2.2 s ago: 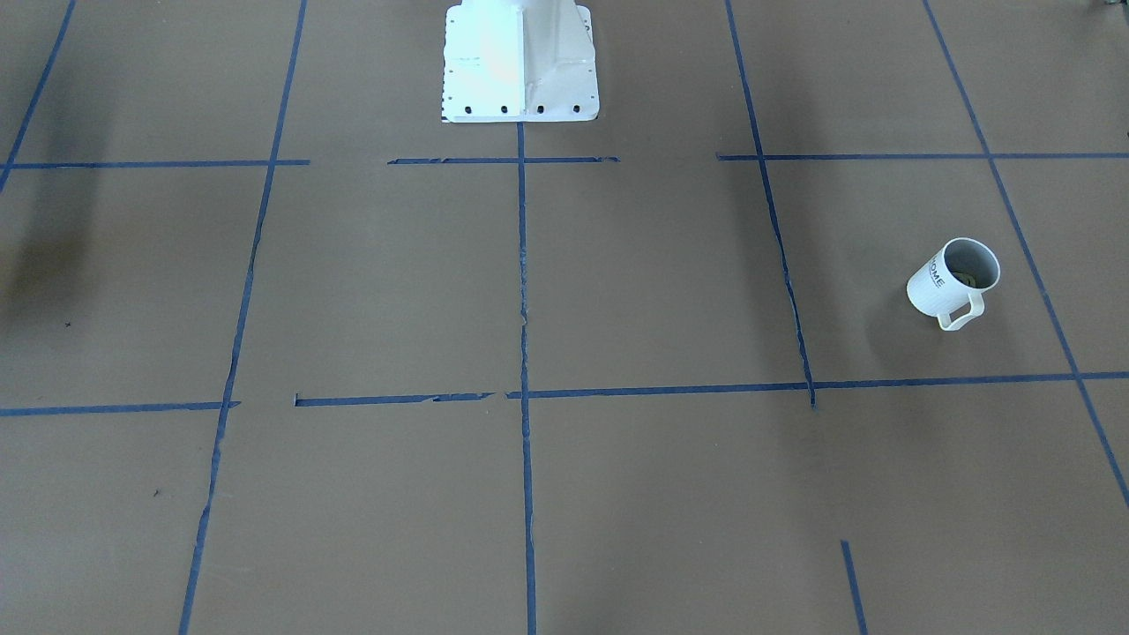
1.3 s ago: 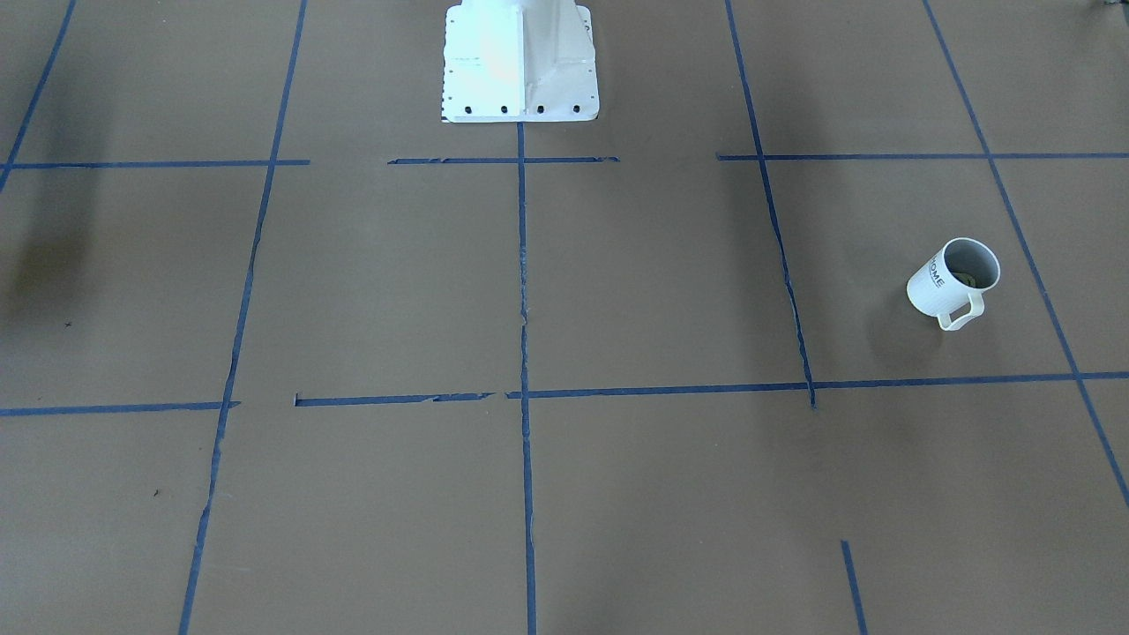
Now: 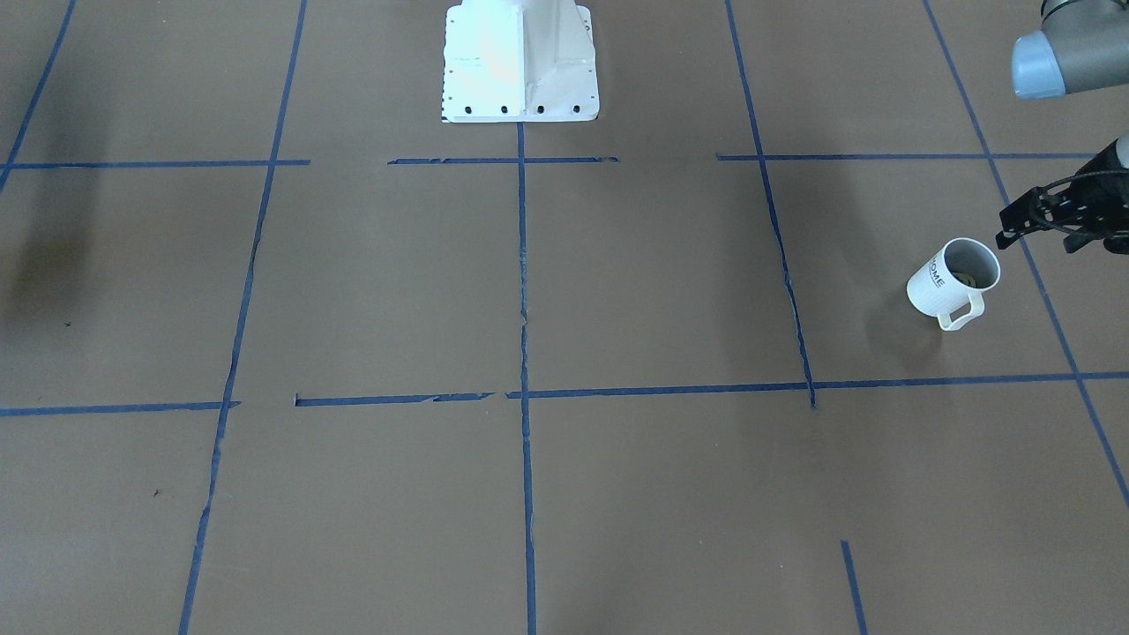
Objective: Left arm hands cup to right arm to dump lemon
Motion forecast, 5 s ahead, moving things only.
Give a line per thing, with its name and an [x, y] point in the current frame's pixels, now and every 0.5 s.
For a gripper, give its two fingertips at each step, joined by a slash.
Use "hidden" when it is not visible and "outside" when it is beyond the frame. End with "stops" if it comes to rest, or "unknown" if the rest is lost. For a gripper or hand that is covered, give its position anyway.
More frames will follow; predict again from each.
white mug: [953, 282] [953, 282] [952, 282] [949, 281] [891, 280] [822, 279] [746, 279] [655, 282] [614, 282] [575, 281] [556, 266]
yellow-green lemon: [963, 280] hidden hidden [960, 279] [902, 278] [831, 277] [756, 277] [665, 279] [625, 280] [586, 279] [566, 262]
robot's left gripper: [1062, 248]/[999, 244] [1018, 275]/[962, 274] [1000, 280]/[962, 279] [981, 276]/[979, 276] [971, 279]/[969, 279] [916, 280]/[913, 280] [775, 271]/[773, 271] [686, 274]/[684, 275] [637, 277]/[635, 278] [604, 267]/[601, 268] [586, 254]/[583, 254]
robot's right gripper: outside outside outside outside outside outside [98, 254]/[35, 308] [244, 251]/[184, 308] [445, 235]/[390, 286] [530, 203]/[477, 246] [542, 196]/[487, 237]

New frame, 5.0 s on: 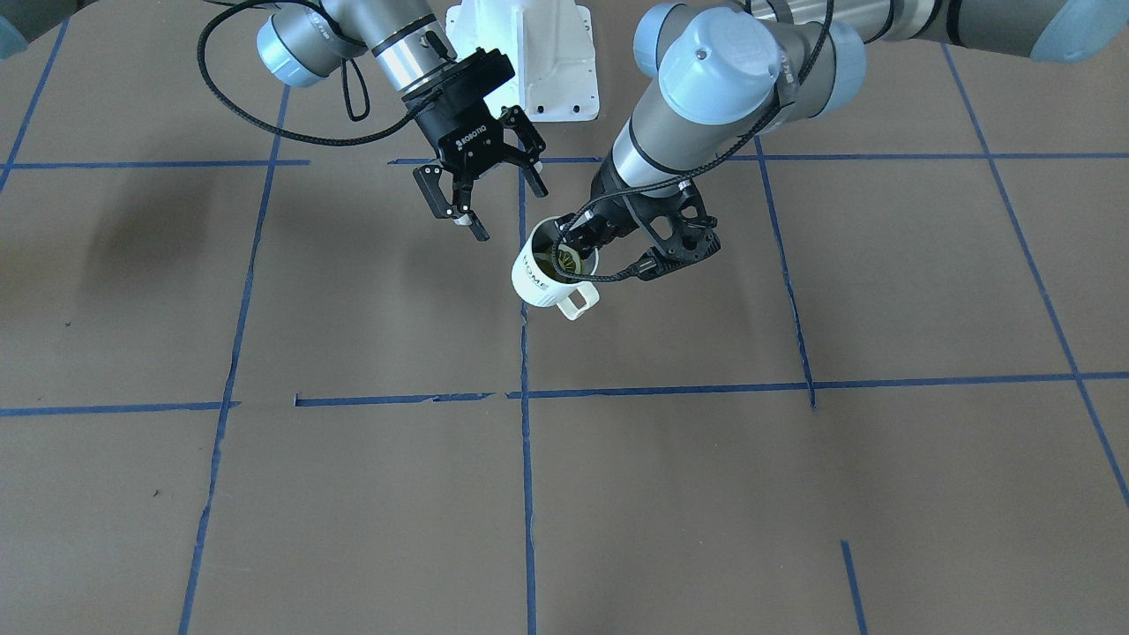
white mug: [554, 265] [543, 244] [532, 227] [522, 213] [516, 206] [515, 205] [516, 207] [515, 209] [512, 210] [428, 219] [338, 229]
yellow-green lemon: [564, 261] [553, 238] [542, 220] [531, 207] [525, 200] [523, 200] [520, 203] [518, 206] [515, 208] [431, 219] [341, 231]
robot's left gripper: [585, 252]/[582, 253] [573, 230]/[571, 231] [564, 217]/[561, 218] [551, 198]/[549, 199] [547, 192]/[544, 192] [547, 190]/[544, 191] [550, 188]/[543, 190] [596, 170]/[536, 184] [677, 199]/[615, 210] [756, 231]/[693, 225] [831, 250]/[768, 240]
robot's right gripper: [542, 196]/[487, 237] [541, 197]/[486, 237] [540, 197]/[486, 237] [540, 197]/[486, 237] [539, 197]/[485, 237] [538, 198]/[484, 237] [540, 199]/[489, 236] [538, 200]/[490, 236] [535, 203]/[487, 238] [514, 220]/[461, 254] [429, 255]/[366, 283]

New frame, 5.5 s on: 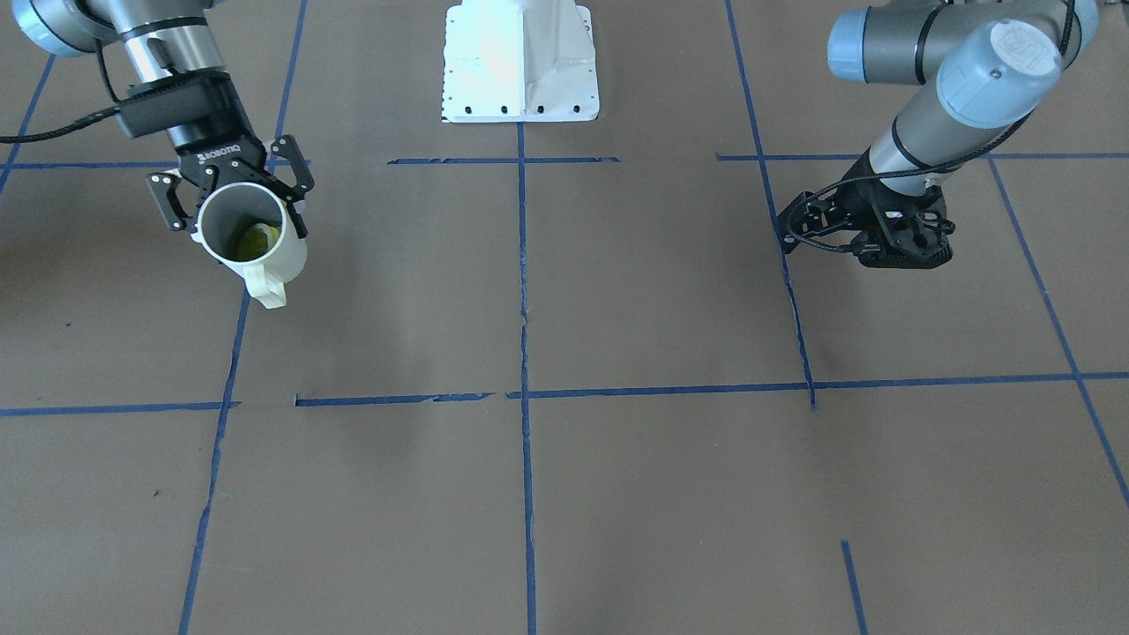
white mug: [252, 238] [153, 232] [53, 226] hidden hidden hidden hidden hidden hidden hidden hidden
robot's left gripper: [849, 250]/[785, 248] [845, 251]/[781, 250] [835, 250]/[771, 248] [829, 253]/[765, 251] [824, 254]/[760, 252] [820, 253]/[757, 251] [819, 252]/[755, 250] [818, 251]/[754, 248] [813, 248]/[748, 245] stops
robot's right gripper: [304, 240]/[235, 263] [183, 216]/[116, 240] [92, 218]/[35, 245] [2, 200]/outside outside outside outside outside outside outside outside

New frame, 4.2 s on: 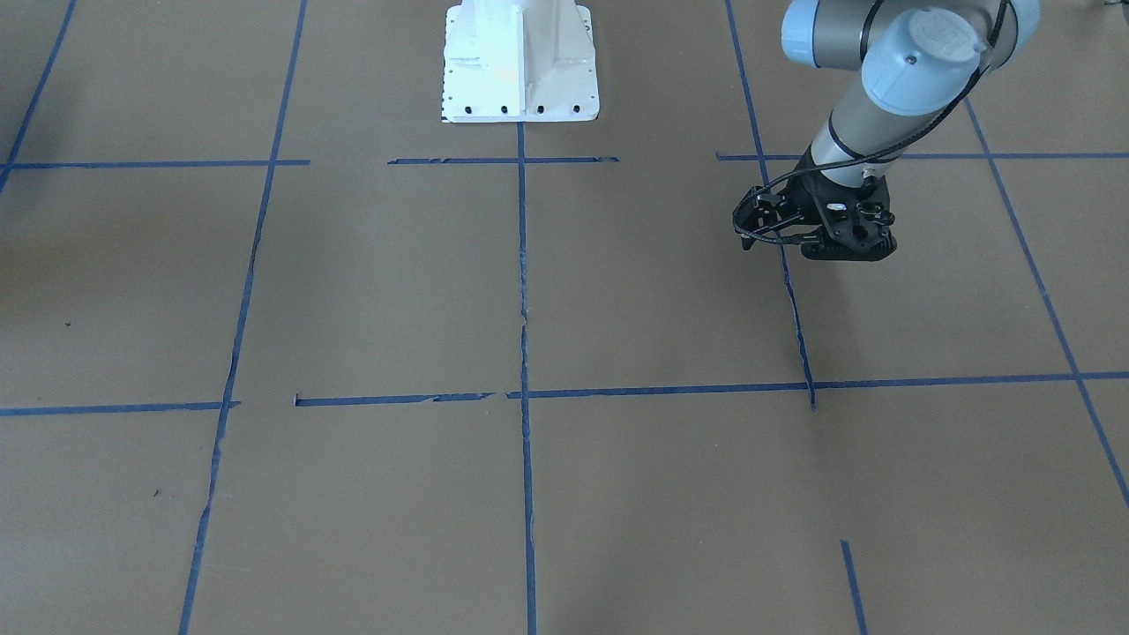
robot's left gripper: [812, 247]/[746, 245] [811, 247]/[745, 245] [810, 247]/[745, 245] [809, 247]/[744, 245] [808, 247]/[742, 245] [808, 247]/[743, 245] [808, 246]/[742, 244] [809, 243]/[743, 240] [802, 238]/[736, 234] [783, 236]/[717, 229] [769, 234]/[702, 224]
robot's right gripper: outside outside outside outside outside outside outside outside outside [30, 260]/outside [269, 301]/[207, 343]

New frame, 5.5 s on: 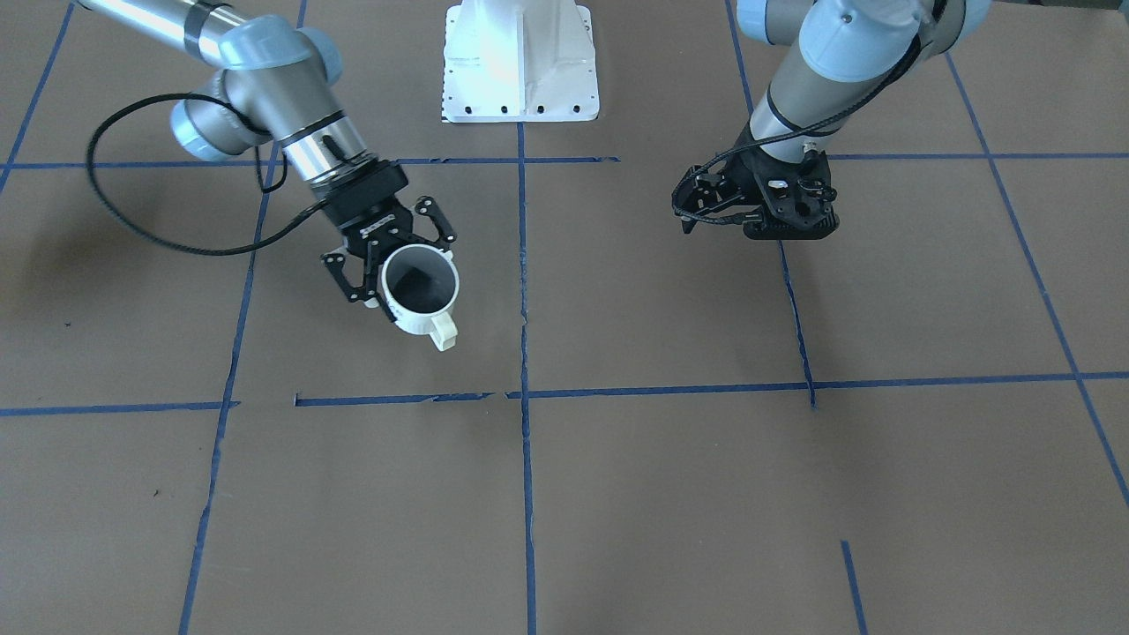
white mug: [418, 291] [484, 260] [505, 253] [518, 250] [531, 247] stops
robot's left gripper: [753, 229]/[687, 228] [709, 210]/[646, 226] [670, 205]/[605, 221] [630, 205]/[564, 222] [608, 205]/[548, 220] [598, 214]/[545, 229] [587, 222]/[541, 235] [570, 227]/[554, 231] stops
robot's right gripper: [449, 285]/[394, 320] [517, 256]/[464, 285] [541, 245]/[489, 274] [553, 242]/[500, 271] [556, 241]/[504, 270] stops

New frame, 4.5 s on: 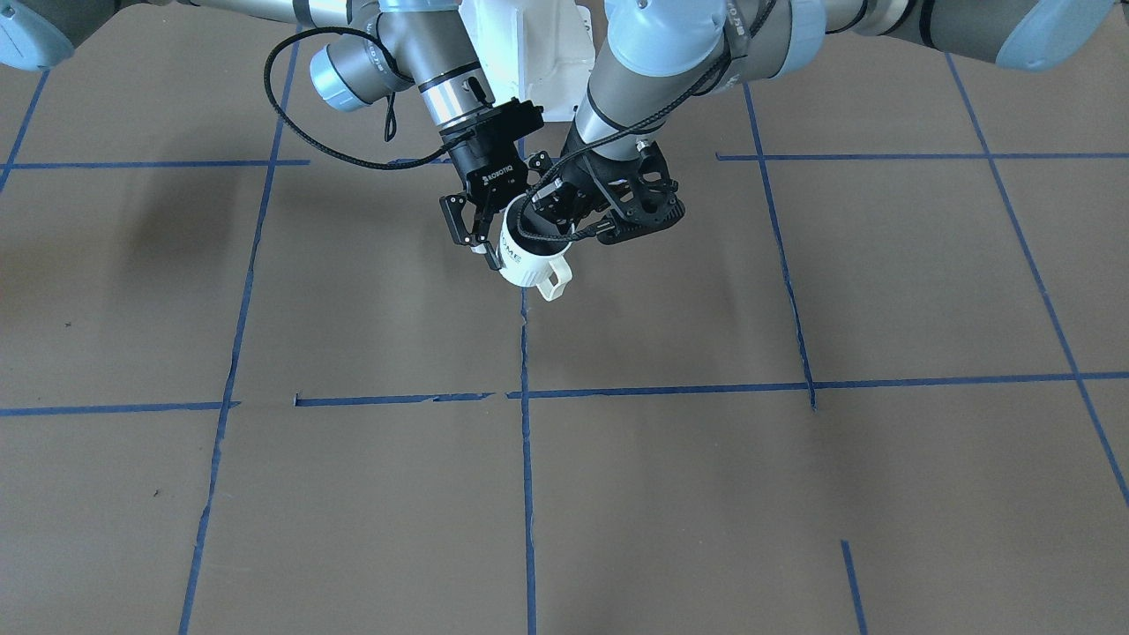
white mug: [536, 243] [536, 243] [537, 245] [539, 248] [601, 277] [679, 303] [803, 267] [870, 256] [907, 258] [923, 263] [926, 268]
robot's left gripper: [565, 228]/[562, 229] [565, 229]/[562, 229] [566, 230]/[563, 231] [569, 232]/[566, 233] [596, 258]/[593, 259] [712, 290]/[709, 291] [841, 259]/[838, 259] [929, 235]/[926, 235] [951, 243]/[948, 243] [958, 259]/[955, 259] [971, 267]/[954, 265]
robot's right gripper: [558, 237]/[501, 268] [559, 235]/[503, 265] [560, 234]/[504, 264] [560, 234]/[503, 264] [560, 233]/[504, 263] [565, 228]/[509, 259] [550, 246]/[491, 277] [456, 299]/[389, 330] [319, 325]/[244, 356] [136, 333]/[50, 372] [2, 317]/outside

